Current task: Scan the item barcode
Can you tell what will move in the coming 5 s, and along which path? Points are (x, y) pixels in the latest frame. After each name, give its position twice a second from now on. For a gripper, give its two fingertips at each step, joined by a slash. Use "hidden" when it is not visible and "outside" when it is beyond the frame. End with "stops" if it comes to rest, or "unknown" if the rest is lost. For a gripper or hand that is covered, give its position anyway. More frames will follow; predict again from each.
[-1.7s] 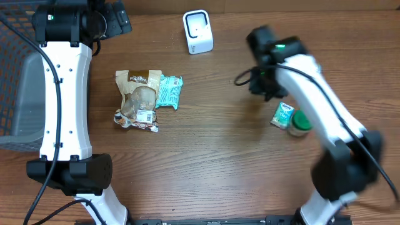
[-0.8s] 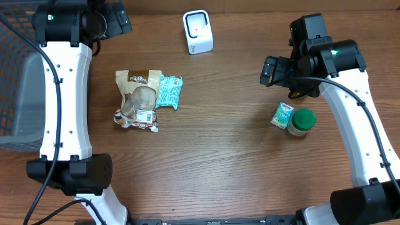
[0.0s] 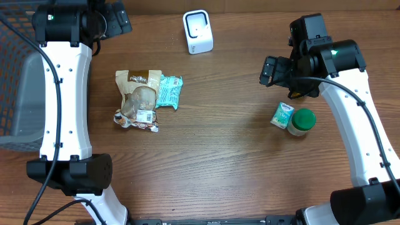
robot's left gripper: (85, 33)/(121, 21) (85, 33)/(121, 21) (85, 33)/(121, 21) (85, 33)/(121, 21) (85, 33)/(121, 21) (85, 33)/(121, 21) (85, 33)/(121, 21) (85, 33)/(121, 21) (85, 33)/(121, 21) (98, 29)/(132, 16) (128, 61)/(156, 50)

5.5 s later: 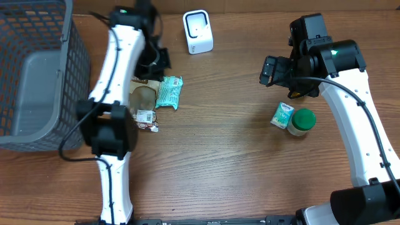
teal snack packet: (169, 92) (169, 92) (169, 93) (171, 95) (175, 98) stops
robot's left gripper: (163, 80)/(163, 80) (166, 80)/(166, 80) (168, 91)/(169, 91) (177, 98)/(177, 98) (187, 104)/(187, 104) (186, 83)/(191, 83) (181, 80)/(186, 81) (182, 83)/(187, 84) (180, 85)/(186, 86) (175, 88)/(186, 89) (173, 89)/(185, 91)

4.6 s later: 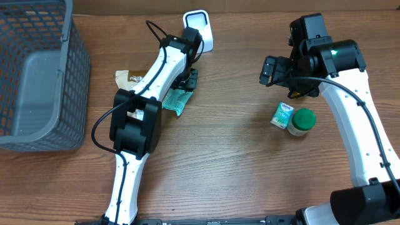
robot's left gripper: (174, 88)/(186, 90) (173, 88)/(185, 90) (175, 89)/(187, 90) (176, 90)/(190, 92) (174, 90)/(195, 92) (176, 86)/(189, 87) (173, 98)/(190, 99) (174, 94)/(188, 95) (182, 102)/(182, 102) (182, 104)/(182, 104) (175, 104)/(175, 104)

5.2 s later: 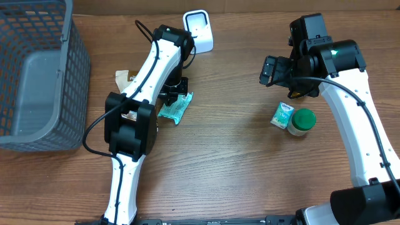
teal snack packet: (175, 105) (175, 105) (175, 105) (175, 105) (176, 106) (182, 111) stops
robot's left gripper: (168, 105)/(168, 105) (168, 97)/(168, 97) (154, 109)/(163, 108) (156, 87)/(157, 87) (168, 97)/(170, 96) (187, 93)/(191, 92) (193, 97)/(193, 97) (197, 102)/(197, 102) (192, 114)/(194, 114) (189, 115)/(196, 115) (168, 102)/(197, 101)

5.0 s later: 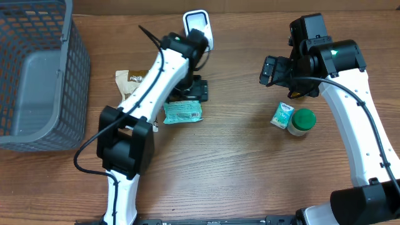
teal snack packet: (182, 111) (182, 111) (184, 112) (186, 113) (187, 114) (187, 115) (188, 115) (189, 116) (193, 117) (194, 117) (199, 117)
robot's left gripper: (168, 102)/(197, 101) (153, 103)/(177, 101) (161, 107)/(178, 105) (168, 116)/(176, 115) (162, 115)/(177, 113) (160, 110)/(178, 109) (164, 111)/(182, 110) (172, 115)/(183, 114) (174, 115)/(185, 113) (175, 119)/(187, 116) (181, 119)/(190, 116)

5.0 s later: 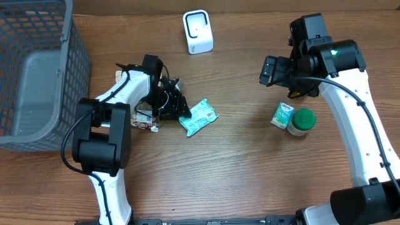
teal snack packet: (199, 117) (199, 117) (198, 117) (199, 117) (197, 111) (175, 76) (168, 35) (173, 14) (182, 15) (187, 23) (188, 27)
robot's left gripper: (181, 119)/(190, 116) (182, 119)/(188, 118) (179, 124)/(189, 121) (182, 125)/(192, 120) (186, 124)/(186, 124) (162, 85)/(162, 85) (149, 39)/(150, 39) (161, 16)/(162, 16) (173, 16)/(174, 16) (176, 27)/(176, 27) (179, 37)/(180, 38)

